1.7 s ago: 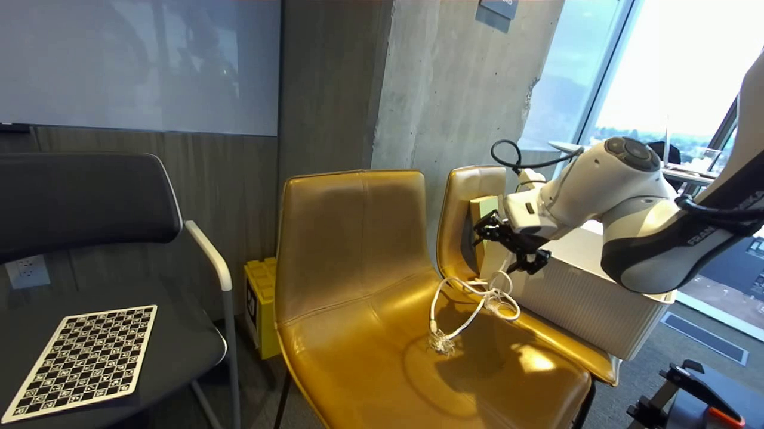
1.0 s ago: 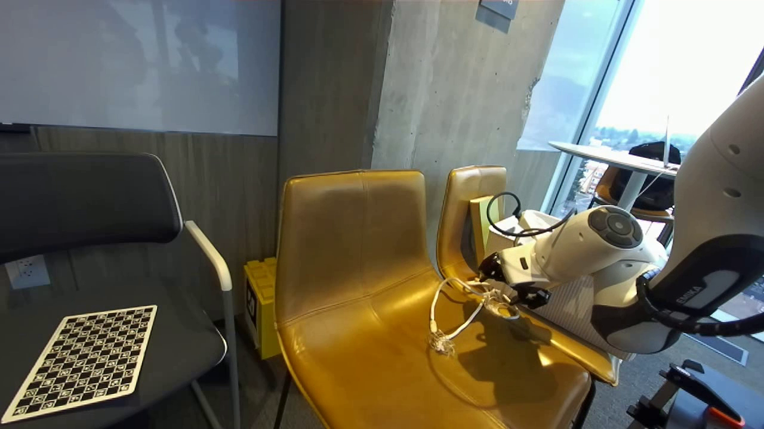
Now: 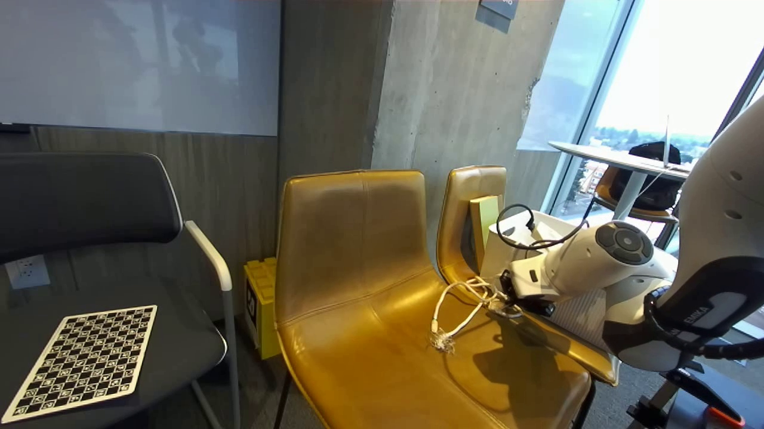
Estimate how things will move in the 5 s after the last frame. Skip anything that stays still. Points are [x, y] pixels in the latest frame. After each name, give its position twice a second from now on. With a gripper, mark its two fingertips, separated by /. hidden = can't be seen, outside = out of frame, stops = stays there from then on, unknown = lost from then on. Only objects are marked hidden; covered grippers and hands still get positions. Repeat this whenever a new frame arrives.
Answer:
white rope with frayed ends: [482, 310] [482, 308] [481, 307] [487, 296] [509, 261] [537, 216] [559, 176] [581, 148] [607, 130] [610, 144] hidden
white cable: [474, 288] [474, 288] [475, 287] [478, 284] [490, 265] [495, 262] [499, 271] [501, 277] stops
gripper: [507, 302]/[507, 303] [517, 301]/[518, 302] [522, 292]/[522, 292] [521, 230]/[521, 230] [558, 156]/[558, 156] [595, 108]/[595, 108] [617, 78]/[617, 79] [649, 11]/[649, 11] [650, 12]/[650, 13] [638, 88]/[638, 89] [620, 127]/[622, 134]

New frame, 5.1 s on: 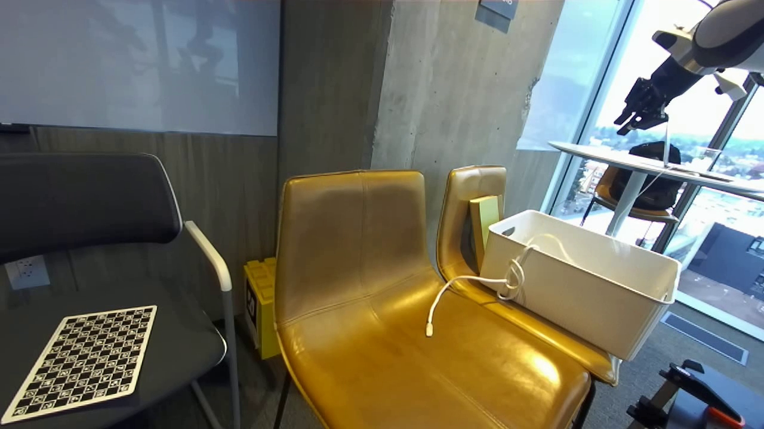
white cable: [501, 279] [501, 279] [501, 279] [501, 279] [501, 279] [501, 279] [501, 279] [502, 278] [502, 278] [527, 236] [555, 187]
gripper: [617, 125]/[620, 133] [595, 108]/[609, 133] [565, 151]/[590, 184] [531, 197]/[558, 228] [513, 234]/[541, 263] [506, 244]/[534, 272] [506, 253]/[534, 280] [513, 273]/[525, 285] [521, 274]/[523, 277] [525, 215]/[527, 218] [578, 146]/[579, 148]

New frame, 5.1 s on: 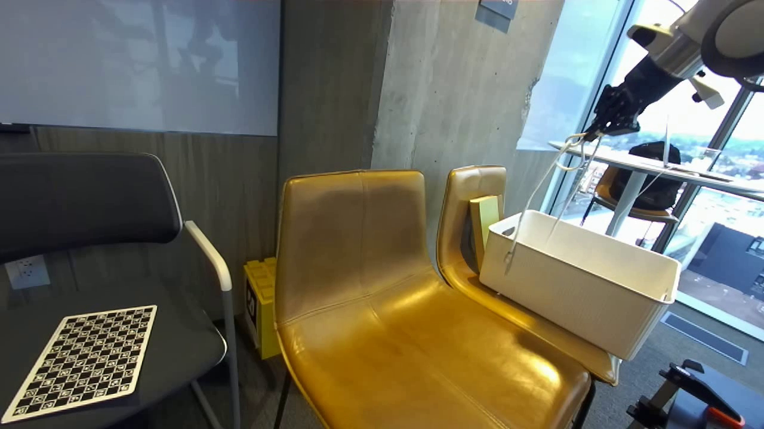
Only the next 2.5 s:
white cable: [559, 181] [610, 140] hidden hidden hidden hidden
gripper: [586, 137]/[587, 139] [643, 82]/[644, 84] [660, 162]/[661, 164] [651, 167]/[655, 172] [662, 166]/[676, 178] [683, 174]/[703, 186]

